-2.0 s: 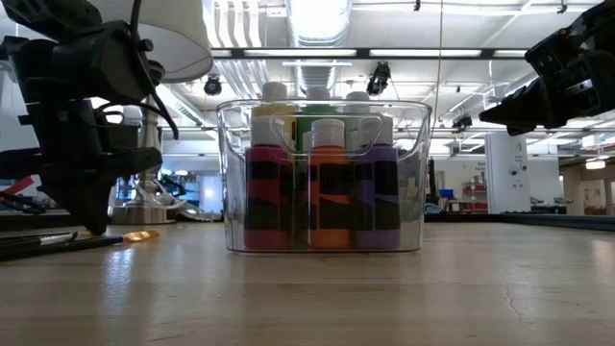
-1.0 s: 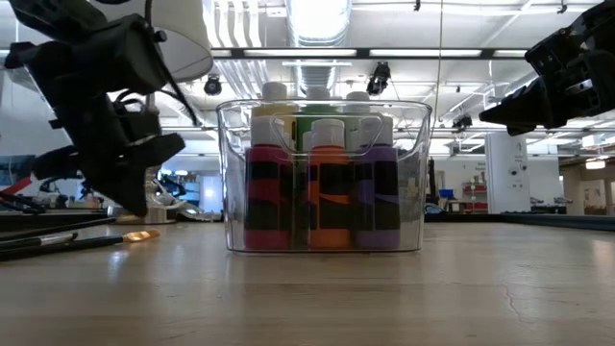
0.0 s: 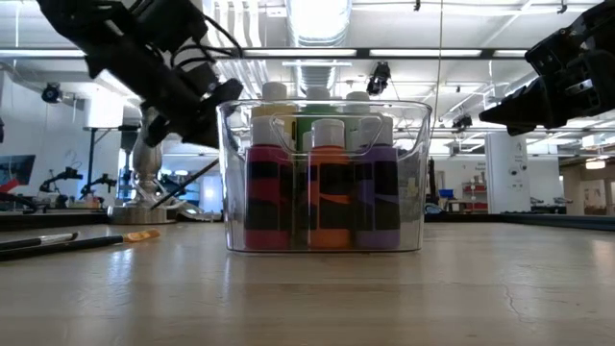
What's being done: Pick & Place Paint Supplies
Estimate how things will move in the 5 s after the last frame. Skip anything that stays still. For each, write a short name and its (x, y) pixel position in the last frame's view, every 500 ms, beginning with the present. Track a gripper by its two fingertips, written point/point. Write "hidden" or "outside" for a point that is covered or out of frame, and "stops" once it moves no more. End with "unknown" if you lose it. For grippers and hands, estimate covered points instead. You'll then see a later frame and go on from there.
thin black paintbrush with orange bristles: (193, 179) (235, 141) (262, 110) (296, 87) (324, 95) hidden hidden hidden hidden hidden hidden
robot's left gripper: (232, 150)/(232, 150) (258, 108)/(258, 108) (272, 72)/(272, 72) (313, 43)/(313, 43) (336, 52)/(336, 52) (348, 72)/(348, 72) (349, 89)/(349, 89) (353, 108)/(353, 108) (354, 127)/(354, 127) (353, 138)/(353, 138) (352, 143)/(353, 142)

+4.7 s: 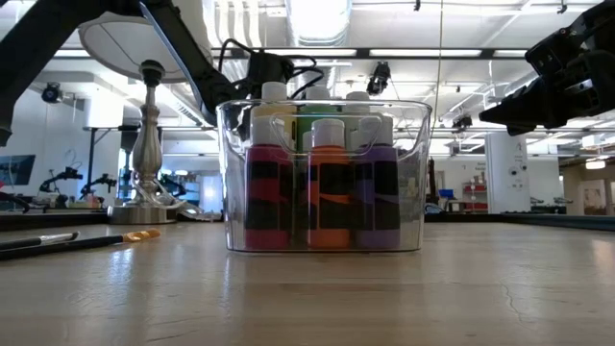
robot's left gripper: (353, 142)/(353, 142) (351, 143)/(354, 141) (349, 131)/(357, 127) (340, 92)/(348, 87) (318, 27)/(324, 20) outside outside outside outside (204, 52)/(210, 43) (174, 110)/(181, 105)

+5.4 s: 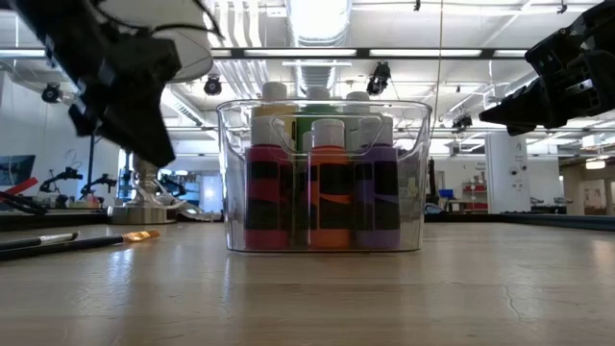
black paintbrush with copper ferrule: (75, 245) (75, 245) (75, 245) (75, 245) (75, 245) (75, 245) (75, 243) (74, 239) (101, 212) (128, 184) (155, 157)
robot's left gripper: (166, 160)/(174, 155) (151, 203)/(163, 194) (142, 217)/(155, 210) (150, 226)/(163, 220) (152, 236)/(164, 230) (152, 237)/(159, 233) (154, 236)/(155, 236) (155, 235)/(155, 235) (164, 228)/(164, 228) (191, 187)/(191, 187) (216, 140)/(216, 140)

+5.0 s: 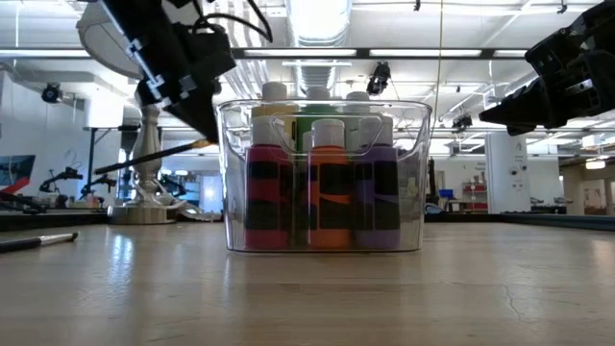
black paintbrush with copper ferrule: (155, 157) (194, 145) (228, 130) (248, 104) (260, 75) (283, 53) (312, 56) (332, 73) (336, 87) (333, 106) hidden
robot's left gripper: (216, 140)/(216, 140) (227, 124)/(228, 124) (254, 101)/(254, 101) (271, 70)/(272, 70) (280, 32)/(280, 32) (293, 12)/(293, 12) (317, 8)/(318, 8) (340, 25)/(340, 25) (338, 36)/(338, 36) (333, 65)/(333, 65) (339, 87)/(339, 87)

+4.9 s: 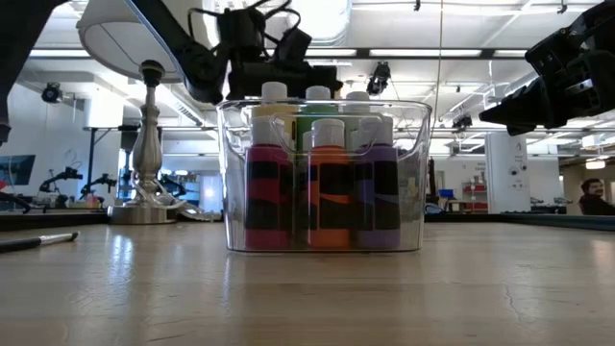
robot's left gripper: (339, 81)/(339, 81) (339, 98)/(339, 98) (335, 113)/(335, 113) (335, 117)/(335, 117) (336, 123)/(336, 123) (334, 127)/(338, 128) (342, 111)/(347, 112) (355, 95)/(360, 96) (357, 75)/(361, 75) (336, 75)/(339, 75) (307, 71)/(309, 71)

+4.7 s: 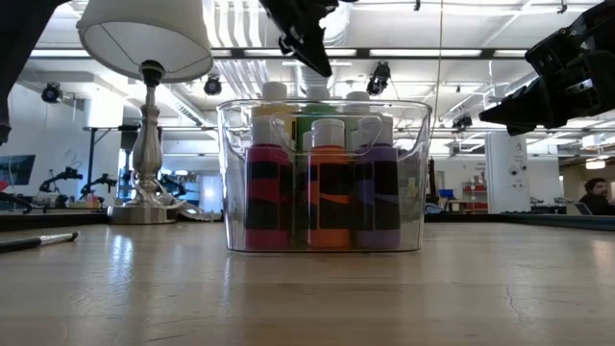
robot's left gripper: (326, 76)/(328, 75) (300, 65)/(303, 63) (256, 52)/(260, 50) (230, 28)/(235, 23) (174, 13)/(178, 5) (92, 31)/(98, 26) (75, 113)/(87, 113) (60, 192)/(75, 190) (74, 204)/(94, 202) (78, 212)/(99, 210) (57, 245)/(79, 247)

